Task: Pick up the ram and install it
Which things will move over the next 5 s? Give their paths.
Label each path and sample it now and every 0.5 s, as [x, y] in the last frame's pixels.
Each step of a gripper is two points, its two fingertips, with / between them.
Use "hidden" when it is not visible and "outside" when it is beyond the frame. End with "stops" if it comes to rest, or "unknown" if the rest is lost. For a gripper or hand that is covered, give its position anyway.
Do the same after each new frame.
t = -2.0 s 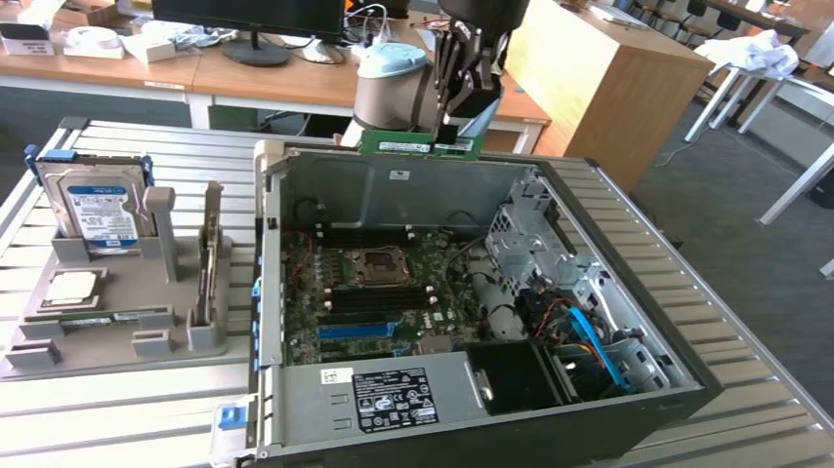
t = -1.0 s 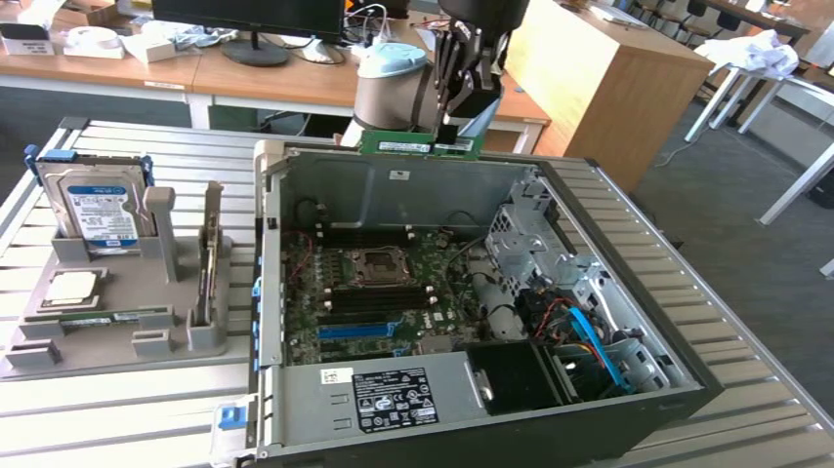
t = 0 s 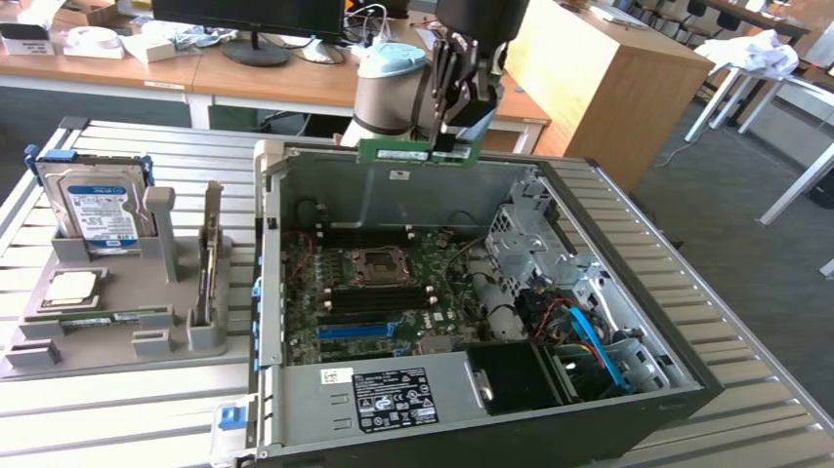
green RAM stick: [417, 152] [416, 159] [414, 166] [413, 173] [411, 180] [409, 187] [407, 193] [405, 199] [403, 206] [402, 211] [401, 216]
gripper: [439, 148]/[440, 149] [437, 155]/[438, 156] [435, 162]/[436, 163] [433, 169]/[433, 170] [431, 176]/[431, 177] [429, 183]/[430, 184] [427, 189]/[428, 190] [425, 195]/[426, 196] [424, 202]/[424, 203] [422, 208]/[422, 208] [420, 213]/[421, 214]

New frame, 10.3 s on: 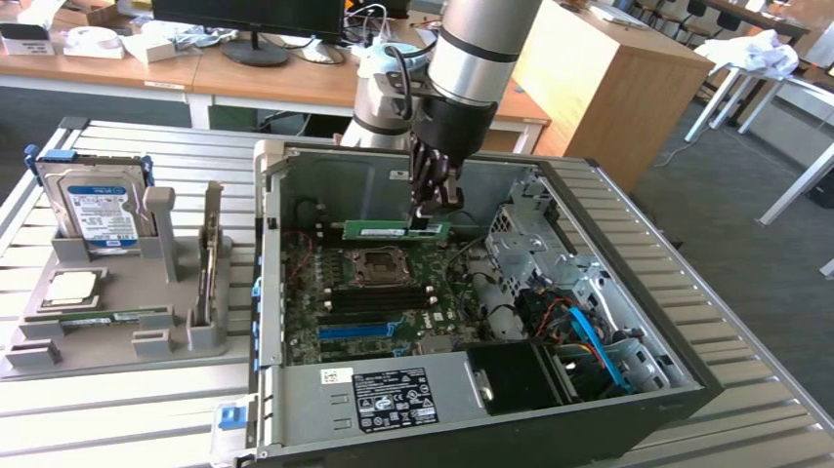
green RAM stick: [396, 230] [396, 232] [395, 235] [393, 240] [393, 244] [392, 247] [391, 249] [391, 252] [390, 254] stops
gripper: [415, 227]/[415, 228] [415, 228]/[415, 229] [413, 233]/[413, 234] [412, 238]/[412, 239] [410, 243]/[411, 244] [409, 247]/[410, 248] [408, 251]/[408, 252] [407, 254]/[407, 255] stops

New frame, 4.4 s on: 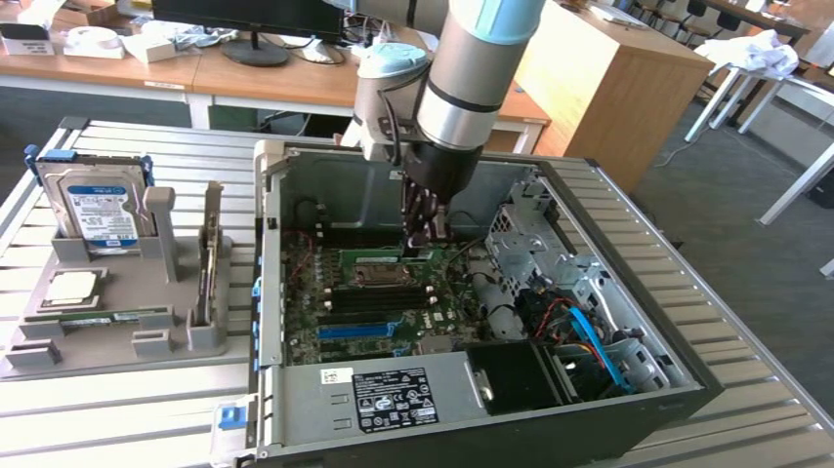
green RAM stick: [390, 256] [390, 258] [390, 261] [390, 263] [390, 266] [391, 269] [391, 270] stops
gripper: [407, 255]/[408, 256] [408, 258]/[408, 259] [408, 258]/[408, 259] [407, 262]/[407, 263] [406, 265]/[406, 266] [405, 268]/[405, 269] stops

